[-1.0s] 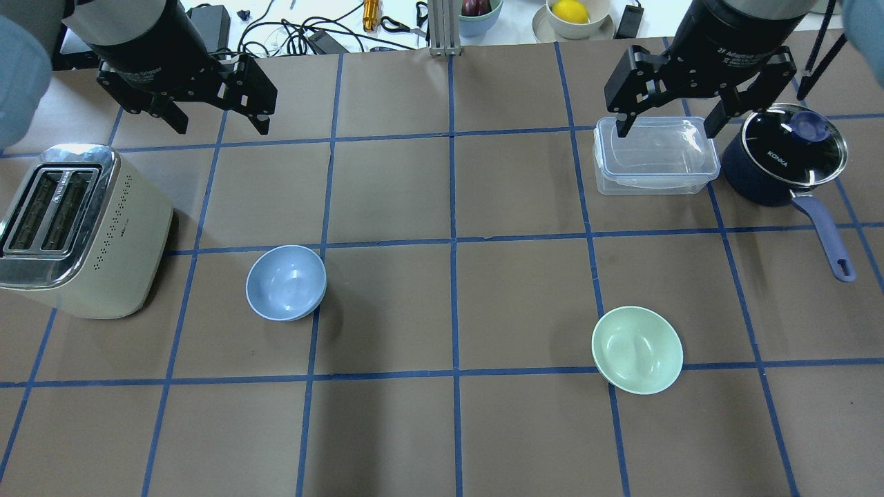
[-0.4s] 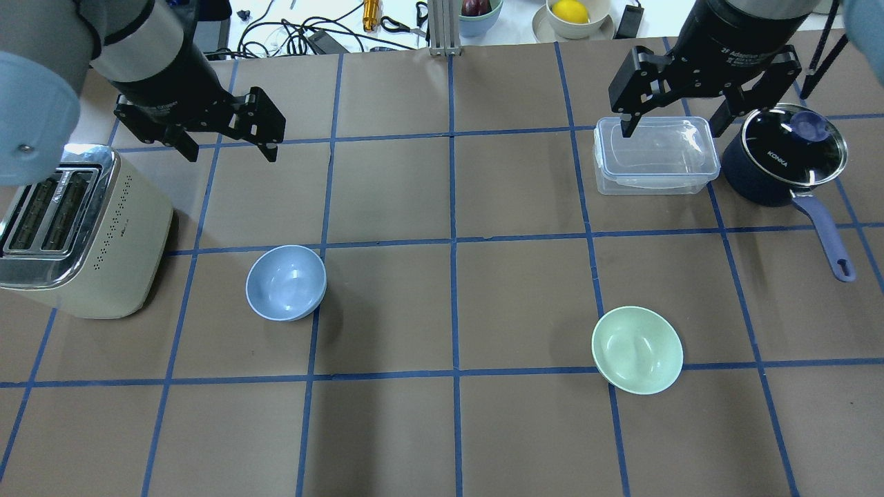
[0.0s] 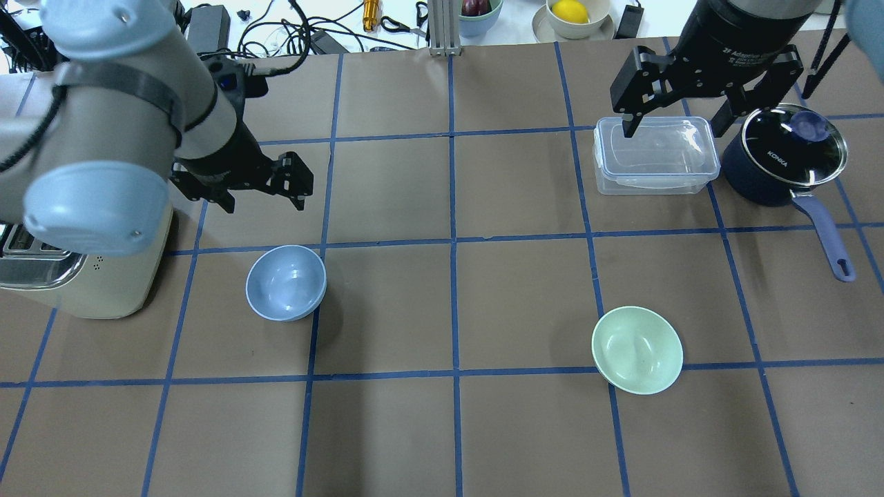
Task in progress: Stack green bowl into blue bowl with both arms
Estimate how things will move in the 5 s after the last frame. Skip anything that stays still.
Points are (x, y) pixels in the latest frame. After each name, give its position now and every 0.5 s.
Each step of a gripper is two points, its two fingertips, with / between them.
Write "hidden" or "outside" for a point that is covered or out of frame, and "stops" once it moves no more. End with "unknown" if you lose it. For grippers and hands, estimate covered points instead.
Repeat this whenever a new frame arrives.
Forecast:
blue bowl: (286, 283) (286, 283) (288, 281) (294, 275) (333, 269) (421, 263) (444, 268) (446, 274) stops
robot's left gripper: (237, 208)/(300, 206) (281, 269)/(333, 264) (305, 287)/(352, 285) (324, 280)/(334, 279) (366, 250)/(368, 250) (467, 237)/(469, 236) (482, 261)/(484, 260) (474, 262)/(478, 261) (441, 241)/(480, 235) (328, 183)/(388, 177) (192, 162)/(261, 165)
robot's right gripper: (630, 129)/(711, 130) (630, 130)/(712, 130) (630, 129)/(712, 129) (630, 129)/(712, 129) (630, 130)/(712, 130) (629, 131)/(711, 131) (630, 133)/(711, 132) (661, 199)/(733, 187) (648, 288)/(706, 279) (646, 339)/(697, 334) (665, 338)/(675, 337)

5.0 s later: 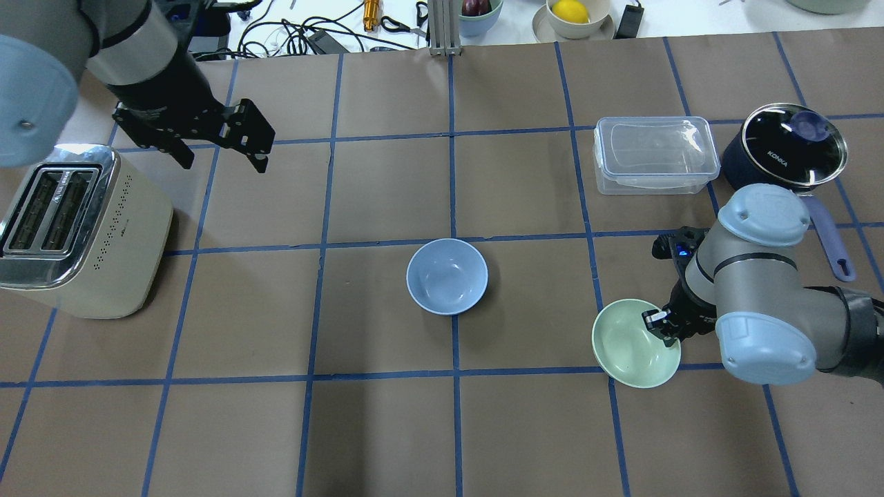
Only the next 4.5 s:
green bowl: (635, 342) (589, 281) (507, 252) (455, 250) (448, 266) stops
robot's left gripper: (195, 162)/(263, 165) (156, 148)/(227, 150) (154, 156)/(226, 151) (158, 172)/(231, 164) (160, 182)/(232, 173) (160, 183)/(232, 175) (159, 180)/(232, 171) (149, 159)/(223, 150) stops
robot's right gripper: (665, 339)/(675, 338) (631, 284)/(634, 284) (539, 242)/(542, 243) (491, 257)/(494, 258) (480, 254)/(508, 258) (491, 203)/(550, 208) (544, 160)/(615, 160) (639, 183)/(713, 176) (636, 142)/(717, 141) (632, 130)/(712, 130)

